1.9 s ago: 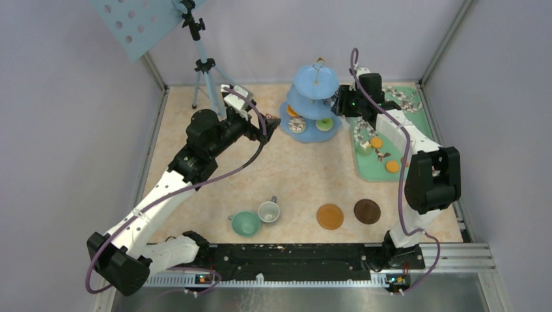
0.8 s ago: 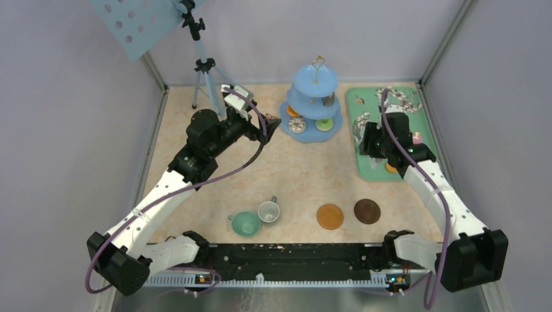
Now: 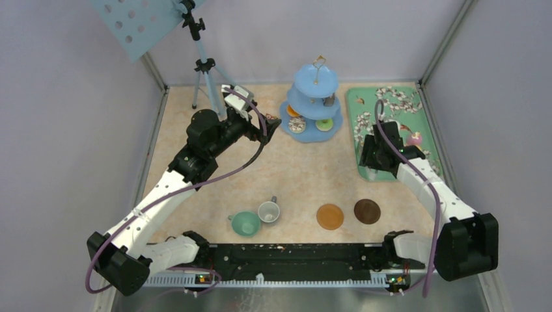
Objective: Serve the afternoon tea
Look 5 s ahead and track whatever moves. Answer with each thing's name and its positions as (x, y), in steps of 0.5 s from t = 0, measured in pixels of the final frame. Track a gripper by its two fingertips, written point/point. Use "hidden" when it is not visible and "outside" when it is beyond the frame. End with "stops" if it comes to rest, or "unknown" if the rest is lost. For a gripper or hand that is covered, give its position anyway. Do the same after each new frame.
metal serving tongs: (368, 159) (368, 159) (369, 158) (369, 157) (368, 160) (367, 161) (367, 159) (367, 155) (343, 138) (318, 122) (306, 113)
green cupcake: hidden hidden hidden (364, 146) hidden hidden hidden (362, 138) (335, 122) (307, 105) (294, 96)
robot's right gripper: (364, 161)/(377, 164) (363, 161)/(375, 163) (366, 158)/(376, 160) (368, 156)/(377, 157) (364, 160)/(376, 162) (363, 163)/(376, 164) (363, 161)/(374, 162) (363, 154)/(374, 156) (320, 132)/(329, 132) (309, 121)/(317, 122) (302, 112)/(311, 112)

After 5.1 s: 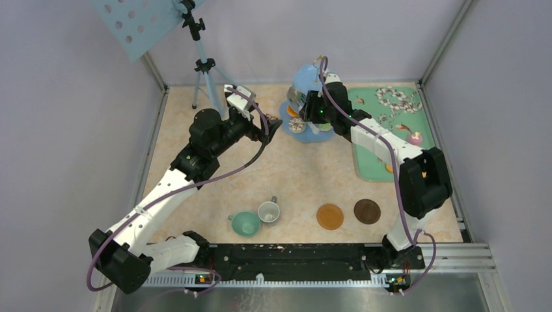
metal serving tongs: (304, 112) (307, 116) (309, 120) (365, 141) (390, 142) (405, 138) (402, 134) (391, 129) (358, 131) (327, 129) (327, 120)
pink cupcake: (415, 139) (415, 139) (415, 139) hidden hidden hidden hidden hidden (349, 117) (315, 114) (319, 105)
robot's right gripper: (301, 113)/(311, 113) (303, 115)/(314, 115) (304, 121)/(316, 120) (356, 138)/(368, 139) (402, 147)/(414, 153) (407, 139)/(420, 145) (405, 144)/(416, 149) (400, 137)/(410, 141) (349, 136)/(359, 136) (323, 131)/(333, 130) (323, 121)/(333, 121)

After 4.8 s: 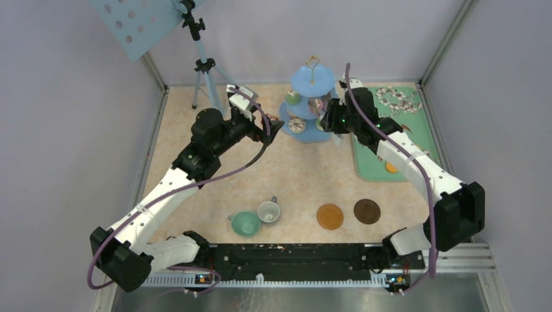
metal serving tongs: (327, 121) (328, 120) (328, 121) (358, 127) (407, 151) (408, 152) (408, 151) (376, 143) (330, 134) (324, 130) (319, 126)
yellow cupcake: hidden hidden hidden hidden hidden hidden hidden hidden (319, 119) (314, 116) (308, 114)
robot's right gripper: (323, 122)/(332, 122) (323, 121)/(333, 121) (323, 122)/(337, 122) (357, 129)/(373, 130) (407, 152)/(422, 160) (403, 156)/(415, 162) (404, 156)/(413, 160) (371, 139)/(380, 141) (319, 134)/(328, 133) (315, 125)/(324, 125) (311, 126)/(323, 125)

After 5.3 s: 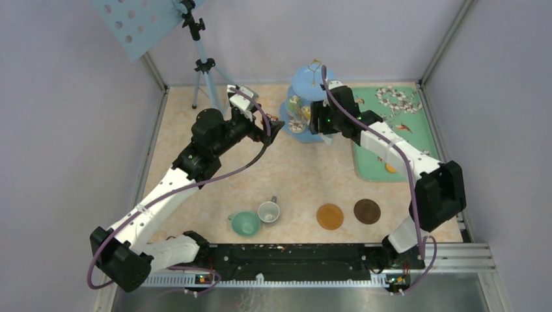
metal serving tongs: (316, 123) (355, 140) (377, 148) (377, 148) (378, 148) (375, 130) (366, 94) (348, 88) (339, 88) (353, 89) (388, 138)
round orange biscuit: hidden hidden hidden hidden hidden hidden (358, 73) (339, 71) (328, 75) stops
robot's right gripper: (310, 127)/(325, 125) (347, 142)/(364, 141) (373, 155)/(388, 159) (371, 153)/(383, 156) (372, 153)/(383, 156) (377, 146)/(387, 149) (361, 96)/(371, 97) (338, 92)/(347, 93) (333, 91)/(343, 92) (342, 92)/(356, 93) (386, 134)/(401, 138)

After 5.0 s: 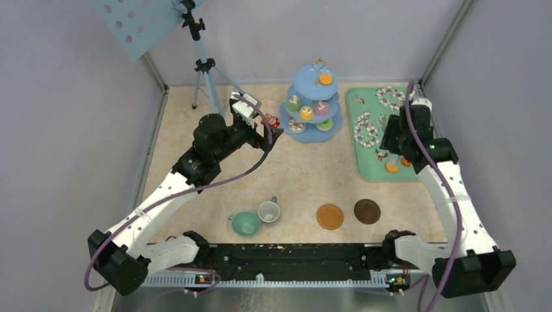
metal serving tongs: (391, 144) (393, 160) (393, 164) (394, 164) (395, 164) (394, 165) (393, 165) (388, 162) (343, 120) (316, 94) (312, 89)
round orange biscuit: (392, 166) hidden hidden hidden hidden hidden hidden (383, 152) (332, 104) (305, 78) (302, 76)
robot's left gripper: (261, 113)/(282, 129) (264, 115)/(286, 131) (267, 116)/(288, 133) (268, 117)/(288, 134) (275, 118)/(295, 134) (270, 118)/(291, 134) (267, 118)/(288, 134) (263, 118)/(285, 134) (248, 116)/(273, 128) (240, 114)/(267, 124) (240, 114)/(266, 124)
robot's right gripper: (387, 141)/(402, 145) (387, 168)/(400, 174) (386, 170)/(399, 176) (388, 170)/(401, 176) (391, 169)/(405, 176) (386, 172)/(399, 178) (387, 173)/(398, 178) (385, 168)/(396, 173) (339, 123)/(348, 124) (306, 95)/(315, 96) (307, 91)/(317, 93)

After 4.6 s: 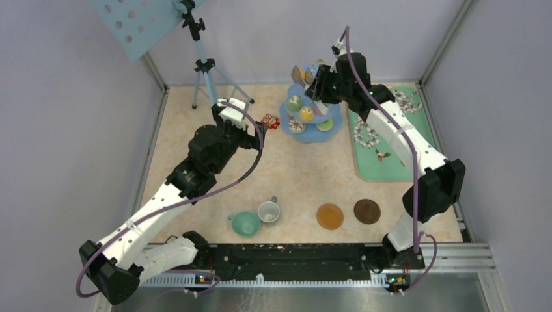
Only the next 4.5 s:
metal serving tongs: (312, 90) (312, 89) (313, 96) (341, 118) (396, 145) (399, 151) (401, 157) (403, 162) (402, 164) (400, 169)
robot's right gripper: (307, 93)/(316, 94) (307, 92)/(317, 93) (304, 95)/(317, 96) (340, 121)/(352, 120) (392, 152)/(404, 158) (402, 158)/(413, 165) (401, 165)/(413, 172) (398, 167)/(408, 173) (397, 168)/(406, 173) (394, 169)/(402, 173)

